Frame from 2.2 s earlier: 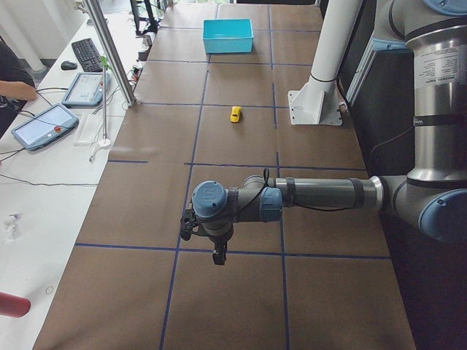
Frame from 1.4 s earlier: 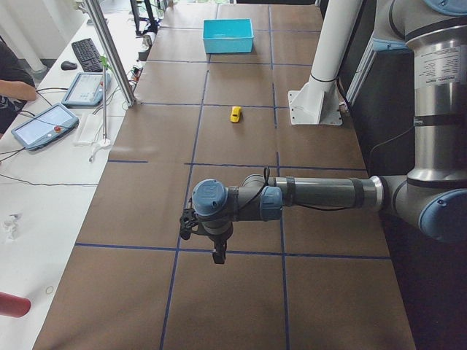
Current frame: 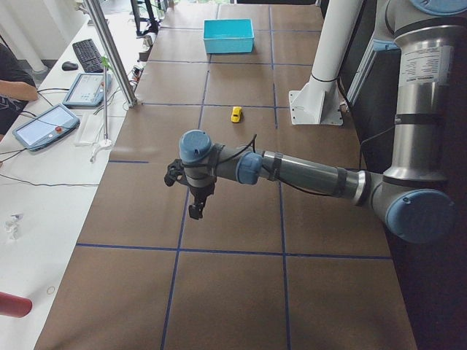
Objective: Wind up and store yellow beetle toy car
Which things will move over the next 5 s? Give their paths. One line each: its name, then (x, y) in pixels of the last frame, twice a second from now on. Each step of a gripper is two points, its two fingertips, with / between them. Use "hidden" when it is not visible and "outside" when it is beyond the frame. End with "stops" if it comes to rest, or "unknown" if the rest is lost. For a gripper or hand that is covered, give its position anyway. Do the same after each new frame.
robot's left gripper: (200, 216)/(210, 194) (191, 161)/(207, 147) (207, 127)/(224, 119) (215, 106)/(233, 103) (217, 101)/(235, 102) (230, 98)/(247, 99) (233, 101)/(249, 102) (231, 104)/(247, 106) (230, 107)/(246, 108) stops

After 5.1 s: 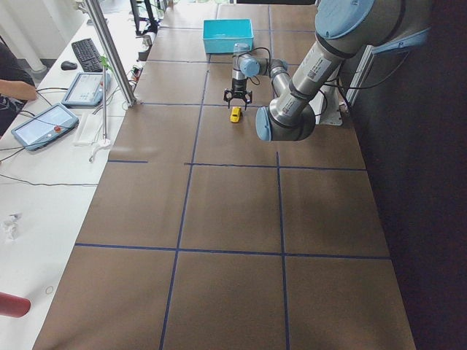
yellow beetle toy car: (236, 114) (235, 114) (235, 114) (235, 110) (234, 103) (234, 96) (234, 94) (235, 97) (235, 100) (235, 103) (236, 107)
robot's left gripper: (230, 108)/(245, 110) (232, 109)/(245, 110) (234, 110)/(242, 111) (232, 109)/(241, 110) (230, 100)/(239, 102) (229, 90)/(238, 91) (231, 88)/(240, 88) (231, 91)/(239, 91) (232, 94)/(240, 93) (232, 96)/(241, 96) (232, 102)/(241, 101)

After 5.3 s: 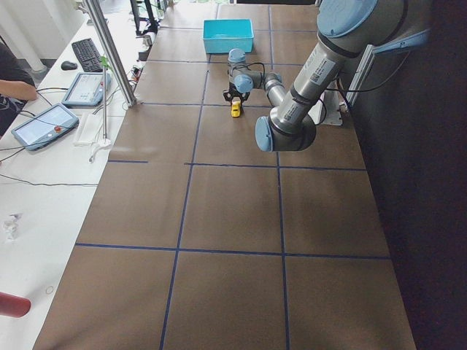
yellow beetle toy car: (236, 109) (232, 117) hidden hidden hidden (220, 58) stops
robot's left gripper: (232, 105)/(241, 105) (230, 112)/(239, 112) (215, 111)/(232, 111) (216, 109)/(233, 110) (214, 111)/(232, 112) (208, 136)/(228, 132) (198, 185)/(216, 171) (202, 219)/(213, 196) (215, 243)/(220, 216) (228, 257)/(230, 229) (229, 262)/(230, 233)
robot's right gripper: (237, 2)/outside (237, 2)/outside (237, 2)/outside (237, 2)/outside (237, 2)/outside (237, 2)/outside (224, 2)/outside (221, 8)/(219, 1) (224, 18)/(218, 12) (229, 33)/(218, 28) (232, 40)/(218, 37)

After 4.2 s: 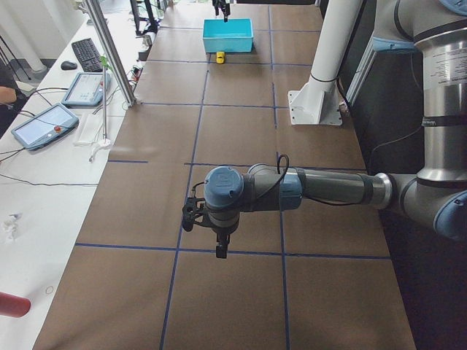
yellow beetle toy car: (220, 58) (220, 58) (220, 58) (220, 58) (220, 58) (220, 58) (220, 58) (220, 58) (222, 45) (225, 30) (231, 20)
robot's left gripper: (223, 252)/(227, 224) (229, 261)/(231, 232) (228, 261)/(230, 232) (227, 259)/(229, 231) (227, 259)/(229, 231) (228, 259)/(229, 231) (228, 262)/(230, 233) stops
robot's right gripper: (225, 24)/(217, 18) (232, 38)/(219, 34) (231, 43)/(216, 42) (226, 50)/(212, 50) (226, 53)/(213, 53) (227, 55)/(214, 55) (228, 57)/(214, 58) (224, 59)/(217, 60) (224, 52)/(217, 52) (228, 32)/(221, 33) (234, 21)/(227, 22)

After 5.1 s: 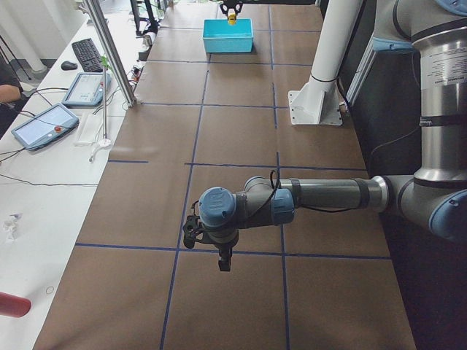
robot's left gripper: (228, 264)/(230, 236) (228, 264)/(230, 236) (222, 261)/(225, 234) (213, 261)/(216, 234) (206, 260)/(210, 233) stops
robot's right gripper: (234, 21)/(228, 22) (231, 28)/(225, 28) (232, 37)/(226, 37) (232, 42)/(225, 42) (233, 41)/(225, 42) (233, 35)/(220, 34) (229, 11)/(217, 8) outside outside stops

